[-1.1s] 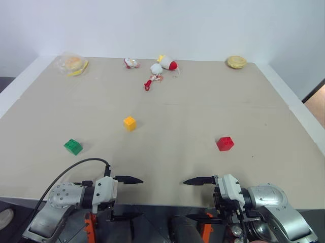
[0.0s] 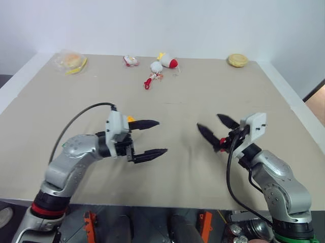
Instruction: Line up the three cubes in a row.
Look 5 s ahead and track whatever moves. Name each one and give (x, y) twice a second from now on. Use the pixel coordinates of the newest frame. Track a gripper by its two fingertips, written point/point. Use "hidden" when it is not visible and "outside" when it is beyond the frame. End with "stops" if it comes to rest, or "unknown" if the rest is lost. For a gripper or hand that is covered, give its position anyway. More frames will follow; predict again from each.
red cube: (225, 144) (225, 144) (226, 143) (215, 149) (193, 166) (193, 166) stops
left gripper: (159, 123)/(168, 150) (174, 122)/(183, 148) (179, 123)/(187, 149) (172, 131)/(177, 158) (157, 147)/(157, 175) (152, 146)/(154, 174) (142, 138)/(150, 161) (103, 140)/(120, 151) (64, 141)/(90, 140) (59, 139)/(84, 142) (62, 138)/(81, 148)
right gripper: (217, 114)/(197, 124) (235, 127)/(212, 129) (233, 139)/(214, 139) (215, 145)/(205, 149) (184, 161)/(185, 173) (184, 159)/(186, 174) (177, 151)/(183, 176) (160, 134)/(164, 160) (144, 118)/(145, 144) (140, 115)/(140, 142) (140, 115)/(139, 143)

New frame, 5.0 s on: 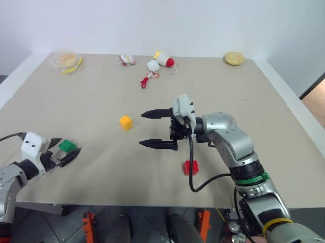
green cube: (68, 147) (71, 147) (98, 147) (143, 153) (155, 161) (160, 166) stops
yellow cube: (128, 123) (128, 123) (128, 123) (128, 123) (128, 123) (128, 123) (128, 123) (128, 123) (128, 129) (128, 135) (131, 159)
left gripper: (62, 138)/(81, 148) (76, 140)/(88, 147) (106, 142)/(112, 149) (154, 151)/(154, 163) (165, 159)/(165, 170) (169, 151)/(169, 172) (161, 118)/(167, 137) (131, 111)/(143, 122) (133, 123)/(140, 132) (136, 134)/(138, 142) (141, 157)/(140, 168)
right gripper: (140, 115)/(139, 143) (143, 116)/(141, 143) (155, 127)/(155, 155) (181, 141)/(178, 169) (190, 141)/(185, 168) (193, 139)/(187, 167) (190, 129)/(184, 158) (182, 103)/(173, 128) (181, 113)/(174, 139) (179, 123)/(175, 151) (175, 136)/(174, 166)

